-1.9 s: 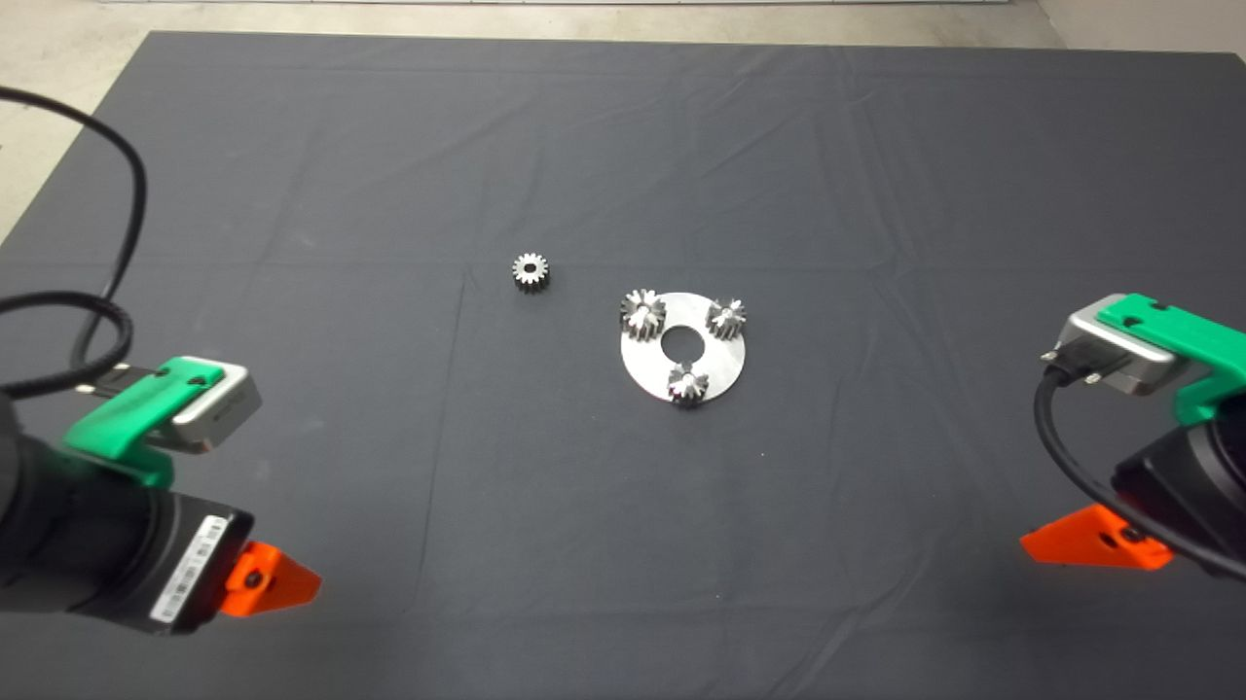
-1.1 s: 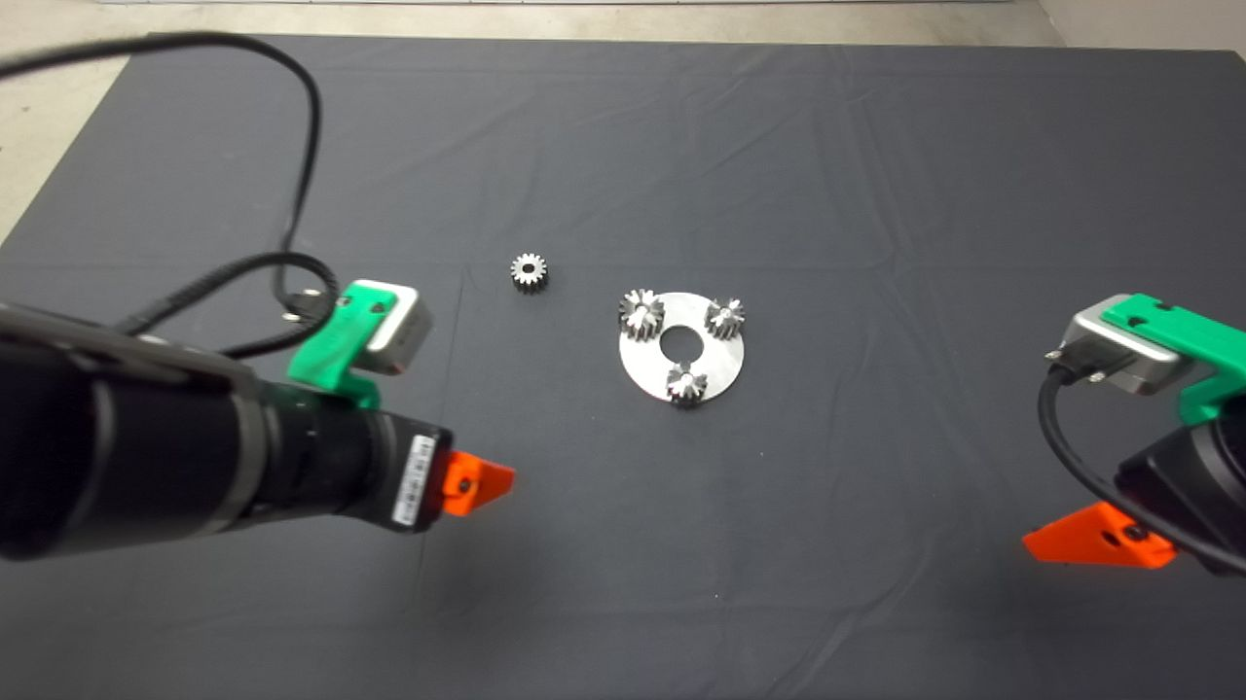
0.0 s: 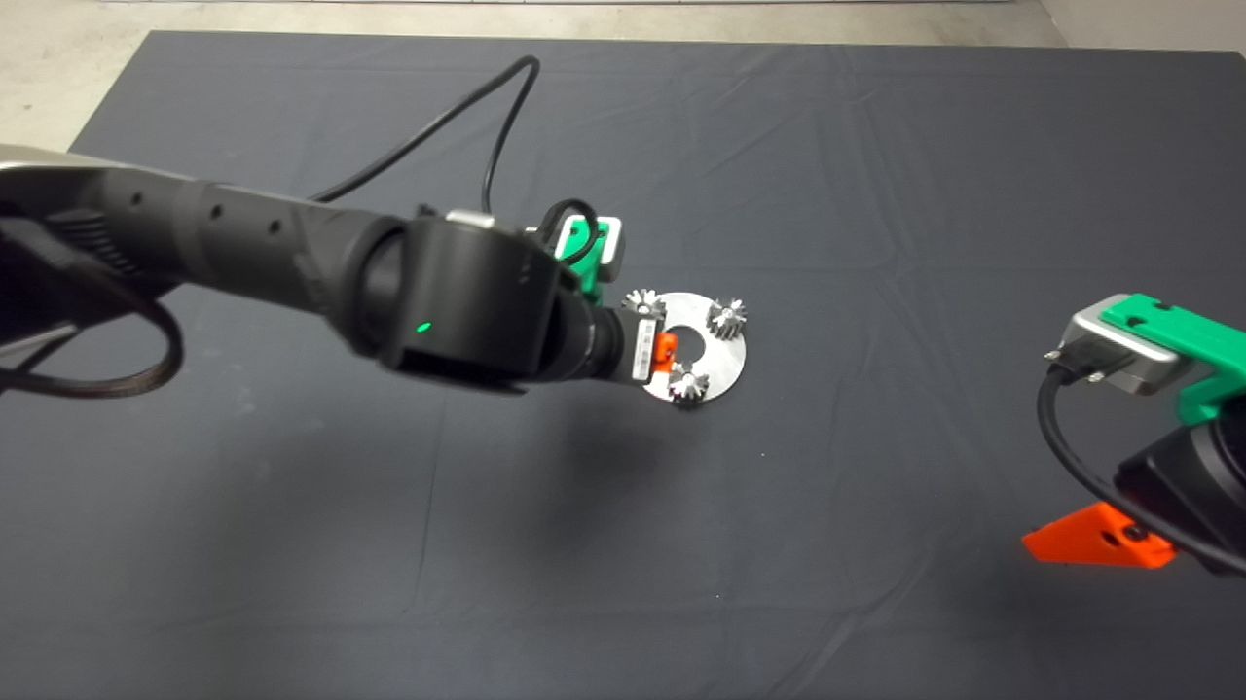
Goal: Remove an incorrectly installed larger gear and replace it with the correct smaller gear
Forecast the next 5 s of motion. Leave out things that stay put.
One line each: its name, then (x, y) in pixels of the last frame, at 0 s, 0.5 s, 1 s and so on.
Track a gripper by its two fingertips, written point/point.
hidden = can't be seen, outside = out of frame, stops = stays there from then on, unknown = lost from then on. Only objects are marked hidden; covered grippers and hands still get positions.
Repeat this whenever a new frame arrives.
robot's left gripper: (561, 348)/(661, 357) (612, 319)/(708, 333) (614, 299)/(705, 313) (632, 309)/(721, 324) (623, 319)/(707, 330) (607, 323)/(687, 331) (600, 322)/(676, 329) (605, 318)/(671, 325) (615, 318)/(674, 323) stops

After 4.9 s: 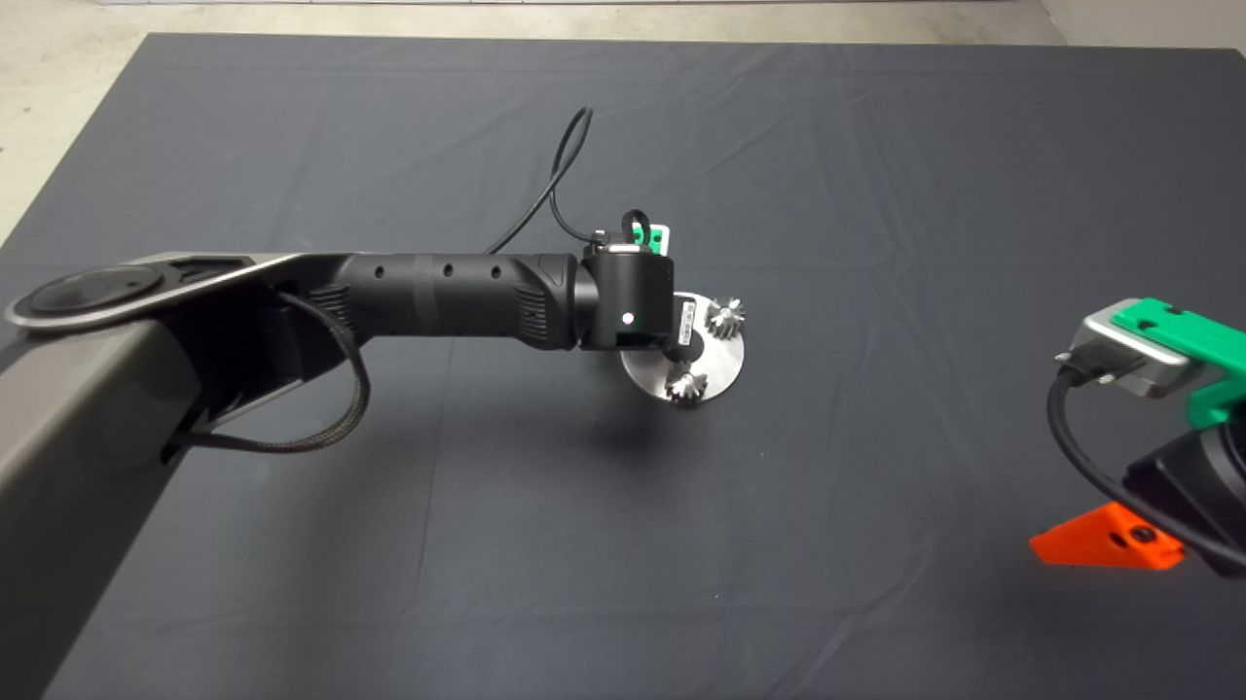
robot's left gripper: (623, 318)/(670, 323) (627, 316)/(666, 320) (629, 317)/(664, 320) (631, 316)/(663, 319) (633, 295)/(664, 298) (629, 274)/(661, 277) (546, 312)/(580, 312) (507, 358)/(541, 358) (504, 381)/(537, 380) stops

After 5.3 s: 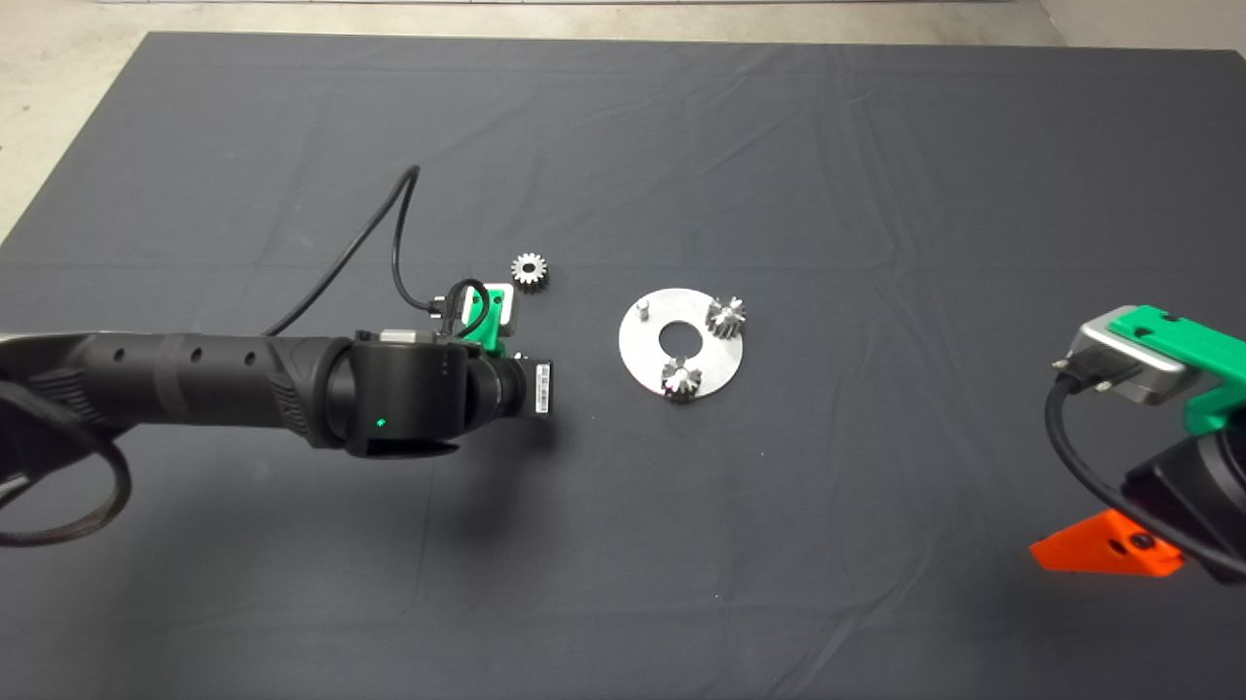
robot's left gripper: (502, 381)/(538, 380) (500, 376)/(544, 376) (484, 333)/(532, 332) (492, 294)/(547, 295) (498, 273)/(555, 273) (517, 268)/(577, 271) (515, 265)/(574, 267) (511, 264)/(567, 265) (514, 262)/(565, 263) stops

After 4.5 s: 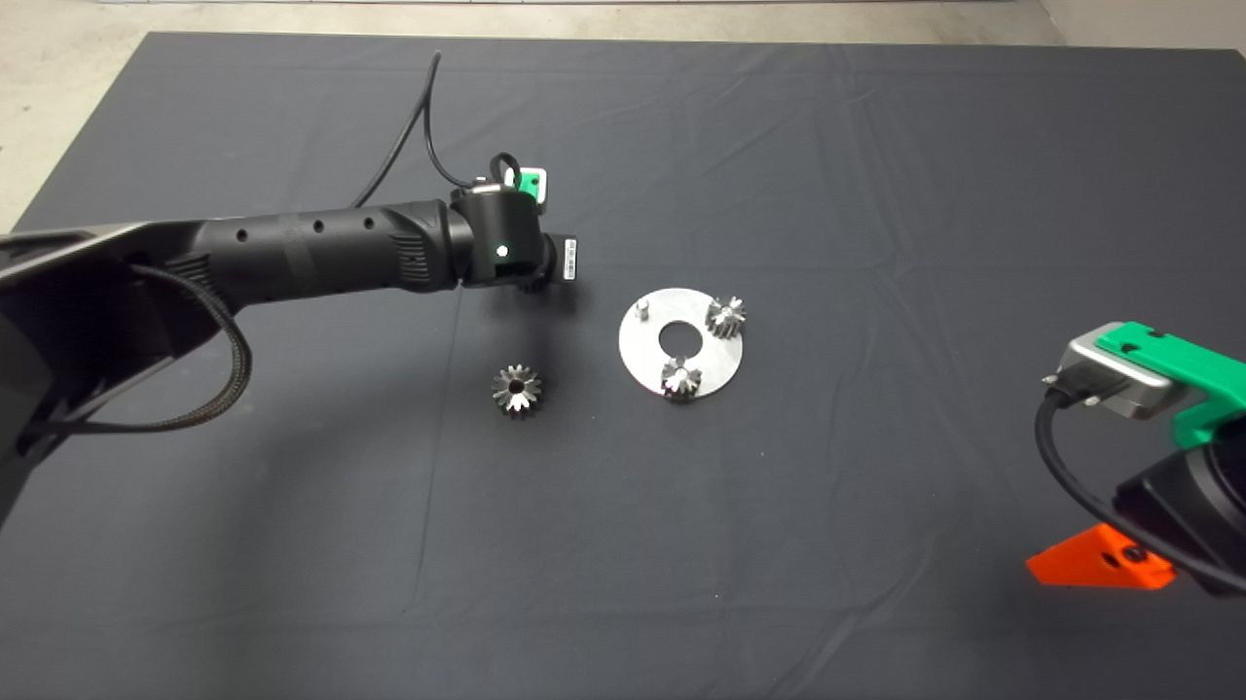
smaller silver gear: hidden hidden hidden hidden hidden hidden hidden hidden (555, 332) (589, 315) (636, 311)
robot's left gripper: (512, 262)/(560, 263) (514, 262)/(556, 263) (515, 264)/(555, 264) (509, 266)/(550, 266) (507, 266)/(543, 267) (502, 271)/(532, 271) (504, 272)/(532, 272) (532, 292)/(561, 294) (551, 321)/(580, 321) (577, 294)/(609, 295) (619, 290)/(650, 292)

